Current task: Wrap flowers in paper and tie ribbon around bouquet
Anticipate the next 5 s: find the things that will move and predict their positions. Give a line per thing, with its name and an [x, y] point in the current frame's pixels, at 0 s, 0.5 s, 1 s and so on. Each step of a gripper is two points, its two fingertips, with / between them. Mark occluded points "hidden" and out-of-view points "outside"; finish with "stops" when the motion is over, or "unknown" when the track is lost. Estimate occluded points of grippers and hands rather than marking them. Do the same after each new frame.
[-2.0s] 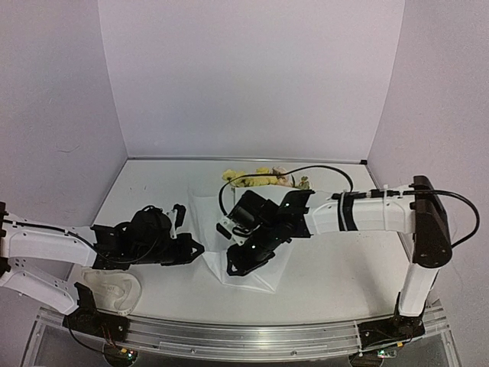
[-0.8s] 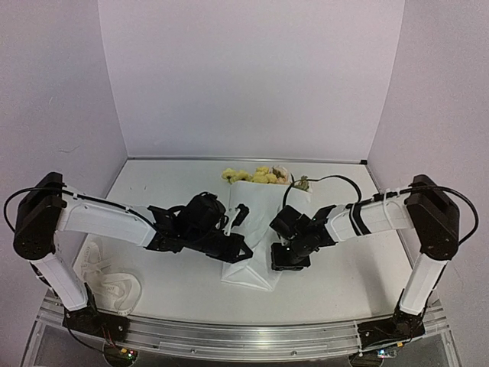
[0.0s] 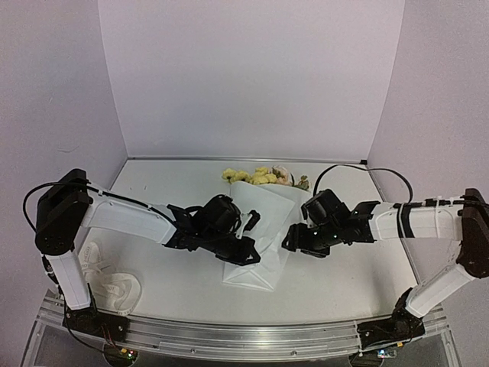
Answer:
robot's left gripper: [259, 261]/[259, 261] [260, 263]/[260, 263] [259, 264]/[261, 264] [251, 259]/[257, 260] [243, 269]/[245, 270] [245, 275]/[247, 275] [245, 275]/[247, 276] [249, 277]/[252, 277] [250, 277]/[252, 277] [251, 277]/[253, 277] [254, 271]/[257, 271]
robot's right gripper: [283, 244]/[301, 249] [274, 228]/[289, 236] [279, 227]/[279, 227] [280, 230]/[280, 230] [282, 232]/[282, 232] [285, 233]/[285, 233] [291, 233]/[291, 233] [289, 236]/[298, 238] [290, 240]/[305, 245] [292, 243]/[298, 245] [281, 241]/[281, 241]

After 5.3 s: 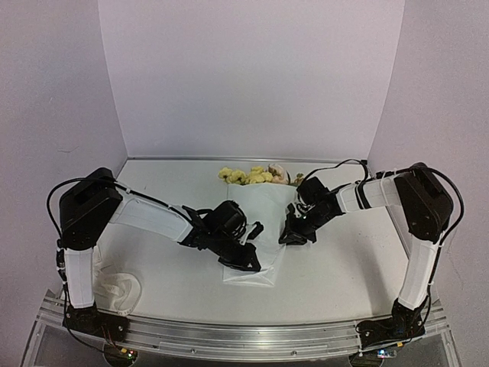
robot's left gripper: [257, 270]/[260, 270] [254, 268]/[257, 269] [234, 263]/[236, 263] [233, 268]/[236, 268] [235, 272]/[237, 273] [233, 277]/[235, 277] [231, 277]/[233, 277] [227, 261]/[229, 260] [230, 248]/[233, 247] [229, 229]/[232, 227] [226, 206]/[228, 204]
robot's right gripper: [280, 242]/[282, 243] [283, 243]/[294, 248] [273, 247]/[282, 250] [258, 248]/[262, 249] [250, 264]/[252, 265] [252, 272]/[254, 273] stops

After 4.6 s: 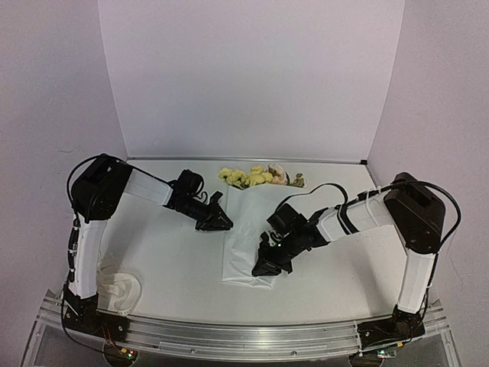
robot's left gripper: [230, 227]/[232, 225] [225, 203]/[228, 200] [221, 183]/[223, 180] [187, 178]/[193, 172] [147, 231]/[156, 222] [125, 252]/[136, 242] [125, 256]/[136, 246] [126, 257]/[137, 247] [119, 270]/[132, 259] [109, 272]/[123, 258] [107, 283]/[119, 269]
robot's right gripper: [254, 273]/[255, 274] [255, 273]/[256, 274] [255, 273]/[256, 274] [254, 265]/[261, 268] [263, 263]/[276, 266] [268, 266]/[282, 269] [276, 262]/[285, 264] [276, 253]/[283, 255] [272, 244]/[286, 248] [273, 236]/[288, 240] [274, 237]/[289, 240]

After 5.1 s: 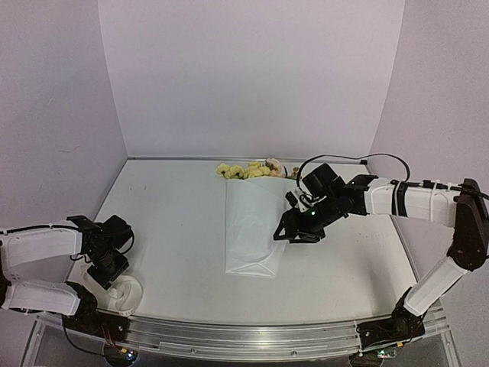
cream printed ribbon: [112, 286] [152, 255] [196, 236] [236, 246] [232, 244] [232, 244] [231, 243] [231, 242] [230, 241] [229, 239] [233, 234]
robot's left gripper: [108, 283]/[119, 271] [141, 236]/[141, 235] [273, 206]/[273, 206] [257, 208]/[273, 213] [147, 212]/[163, 203] [154, 218]/[168, 207] [160, 205]/[160, 205] [156, 189]/[156, 189] [155, 190]/[156, 190] [152, 190]/[153, 190] [129, 187]/[130, 187]
robot's right gripper: [275, 238]/[289, 240] [288, 238]/[297, 239] [336, 231]/[349, 230] [338, 237]/[360, 234] [322, 237]/[344, 234] [312, 240]/[332, 236] [284, 239]/[302, 231] [251, 248]/[264, 239] [252, 259]/[263, 250] [260, 253]/[261, 253] [297, 227]/[297, 227]

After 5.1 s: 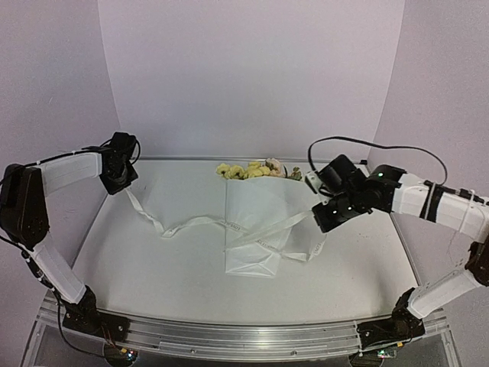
cream printed ribbon: [235, 232] [247, 224] [255, 242] [262, 258] [264, 261] [264, 261] [264, 261] [264, 261] [264, 262] [264, 263] [263, 267]
robot's left gripper: [121, 184]/[121, 183] [84, 164]/[84, 163] [88, 187]/[88, 187] [93, 225]/[93, 225] [82, 228]/[91, 217] [98, 207]/[120, 188] [181, 218]/[201, 209] [212, 228]/[228, 222] [217, 240]/[231, 235] [221, 262]/[228, 261] [215, 276]/[223, 277]
robot's right gripper: [320, 218]/[320, 218] [390, 201]/[390, 201] [408, 233]/[410, 233] [394, 255]/[400, 256] [376, 244]/[393, 251] [338, 234]/[359, 243] [289, 227]/[310, 236] [276, 227]/[292, 236] [280, 232]/[281, 233] [280, 228]/[280, 228] [281, 225]/[281, 225]

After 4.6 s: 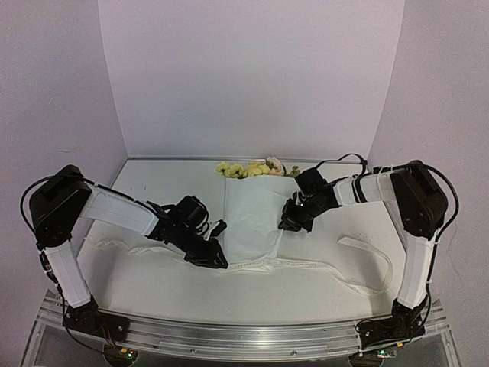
white wrapping paper: [257, 220] [258, 221] [259, 222] [259, 222] [259, 222] [259, 223] [261, 225] [263, 236] [261, 251] [260, 255] [260, 255]
bunch of yellow and pink flowers: [255, 190] [256, 191] [256, 193] [256, 193] [256, 193] [256, 193] [258, 196] [258, 204] [256, 215] stops
robot's left gripper: [222, 266]/[227, 266] [214, 273]/[223, 274] [215, 244]/[228, 241] [225, 243]/[233, 241] [225, 244]/[235, 240] [230, 250]/[235, 248] [234, 248]/[235, 247] [236, 255]/[237, 254] [229, 275]/[230, 275] [205, 263]/[224, 257] [144, 258]/[161, 242]
robot's right gripper: [280, 227]/[280, 227] [281, 224]/[281, 224] [284, 228]/[284, 228] [283, 229]/[283, 229] [283, 228]/[283, 228] [283, 228]/[283, 228] [285, 226]/[285, 226] [288, 240]/[288, 240] [287, 258]/[287, 258] [284, 253]/[301, 261] [307, 248]/[332, 253]

